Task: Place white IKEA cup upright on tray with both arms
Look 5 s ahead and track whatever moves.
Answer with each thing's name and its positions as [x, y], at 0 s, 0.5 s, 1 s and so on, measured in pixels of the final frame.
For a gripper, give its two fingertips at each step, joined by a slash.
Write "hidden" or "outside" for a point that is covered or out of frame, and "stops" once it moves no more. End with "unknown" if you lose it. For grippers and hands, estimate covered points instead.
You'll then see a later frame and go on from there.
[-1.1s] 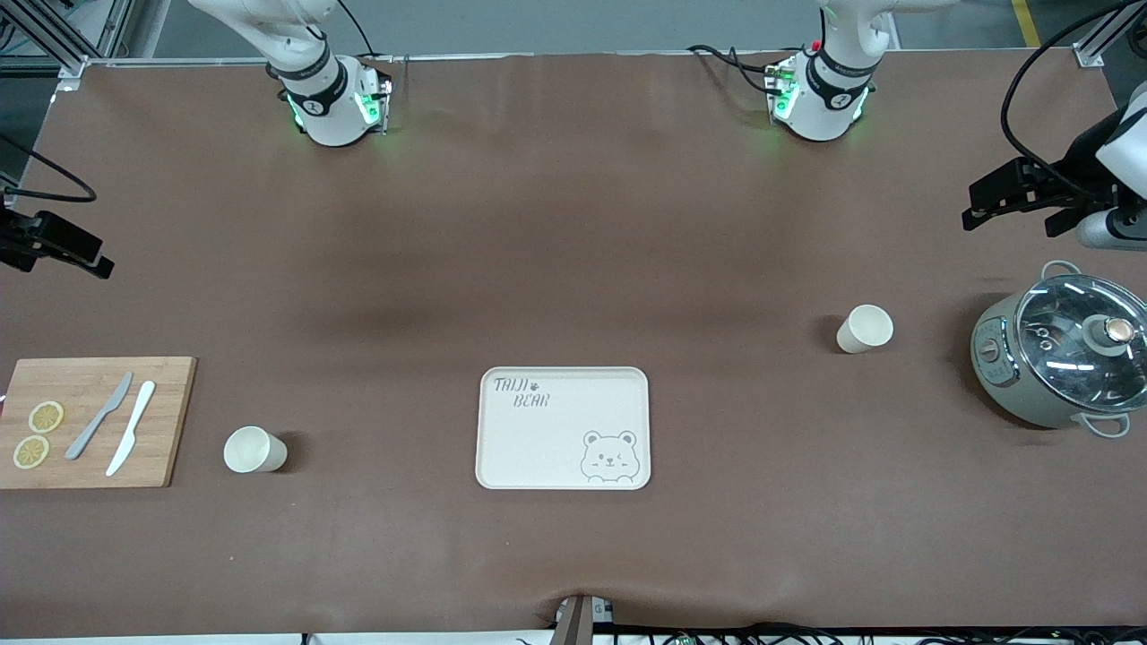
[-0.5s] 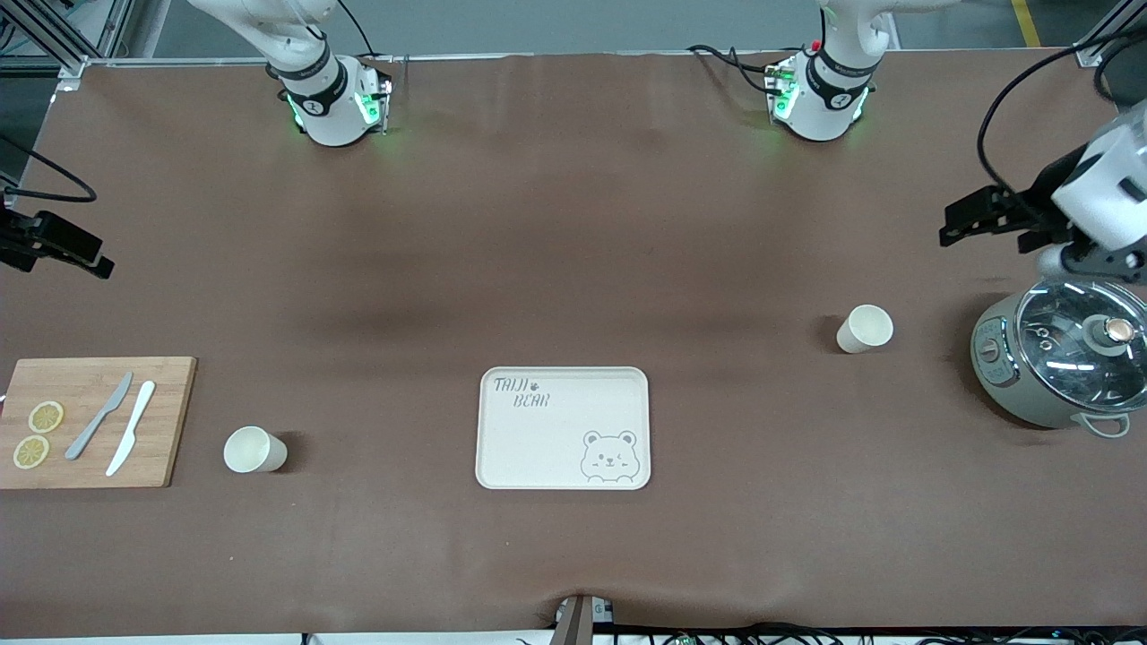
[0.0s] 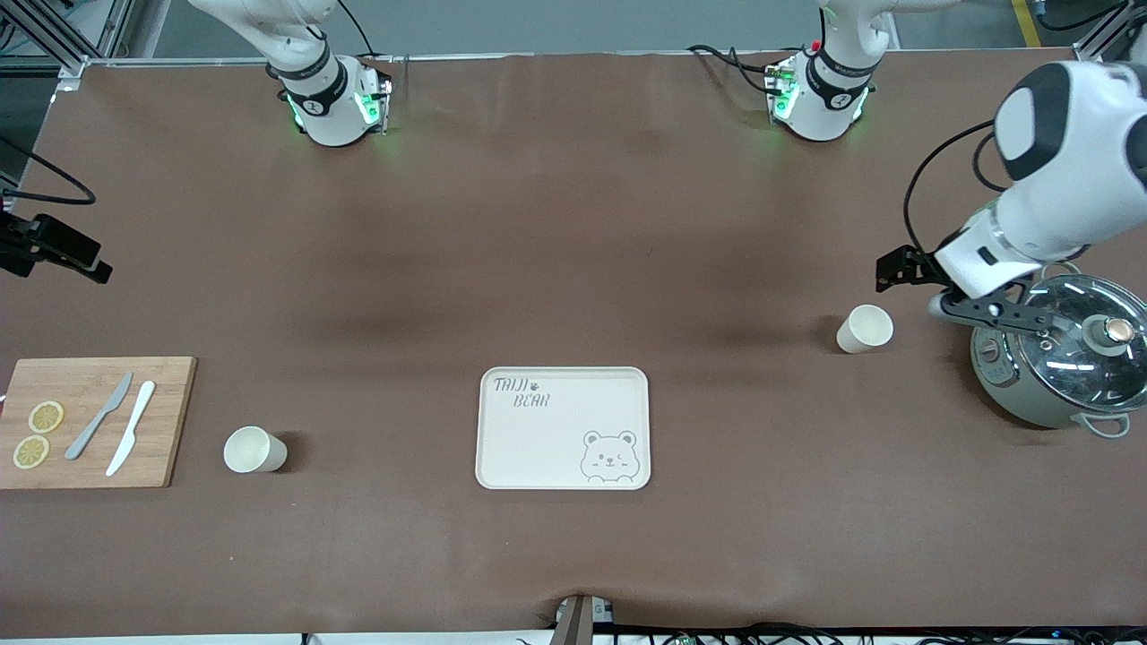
white cup: [255, 450] [255, 450] [255, 450] [255, 450] [255, 450] [258, 451] [278, 458] [315, 458] [387, 441] [462, 427] [499, 422]
white cup: [864, 328] [864, 328] [864, 328] [864, 328] [864, 328] [854, 341] [761, 348] [663, 358] [618, 380] [607, 396] [606, 402]
robot's left gripper: [879, 287]/[938, 299] [878, 298]/[929, 311] [880, 317]/[929, 330] [874, 327]/[922, 340] [878, 342]/[903, 349] [876, 354]/[879, 354] [787, 352]/[790, 352] [671, 355]/[673, 355] [636, 381]/[638, 380] [623, 401]/[625, 400] [618, 412]/[640, 407]
robot's right gripper: [37, 273]/[109, 278] [148, 357]/[211, 357] [191, 423]/[246, 425] [220, 454]/[270, 455] [247, 452]/[294, 453] [272, 453]/[286, 453] [282, 459]/[284, 459] [328, 461]/[330, 461] [398, 445]/[400, 446] [481, 432]/[483, 433] [509, 425]/[511, 426]

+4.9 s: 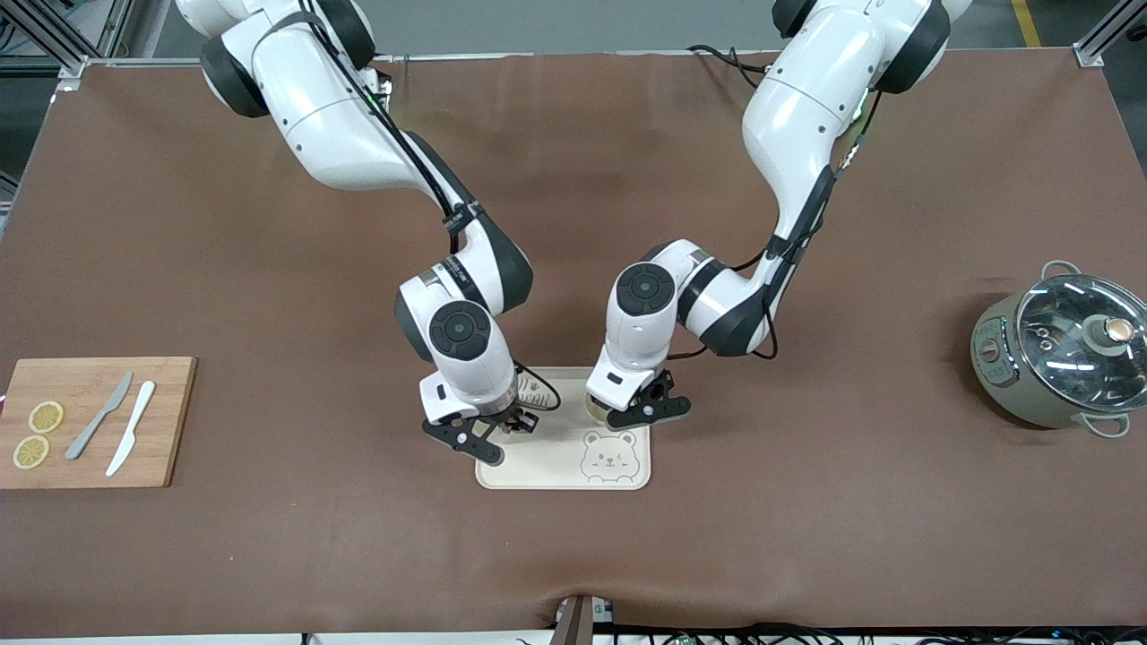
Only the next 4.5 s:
robot's left gripper: [620, 410]/[633, 407] [640, 396]/[691, 387] [750, 389]/[810, 391] [843, 397]/[899, 407] [864, 360]/[916, 369] [870, 286]/[925, 294] [900, 203]/[966, 214] [927, 215]/[1005, 231] [916, 217]/[994, 235] [925, 225]/[1005, 243]
robot's right gripper: [506, 426]/[508, 427] [512, 426]/[520, 430] [491, 424]/[530, 443] [449, 437]/[490, 466] [350, 450]/[398, 470] [223, 453]/[277, 469] [112, 421]/[177, 428] [38, 376]/[111, 385] [34, 311]/[107, 322] [60, 273]/[132, 283]

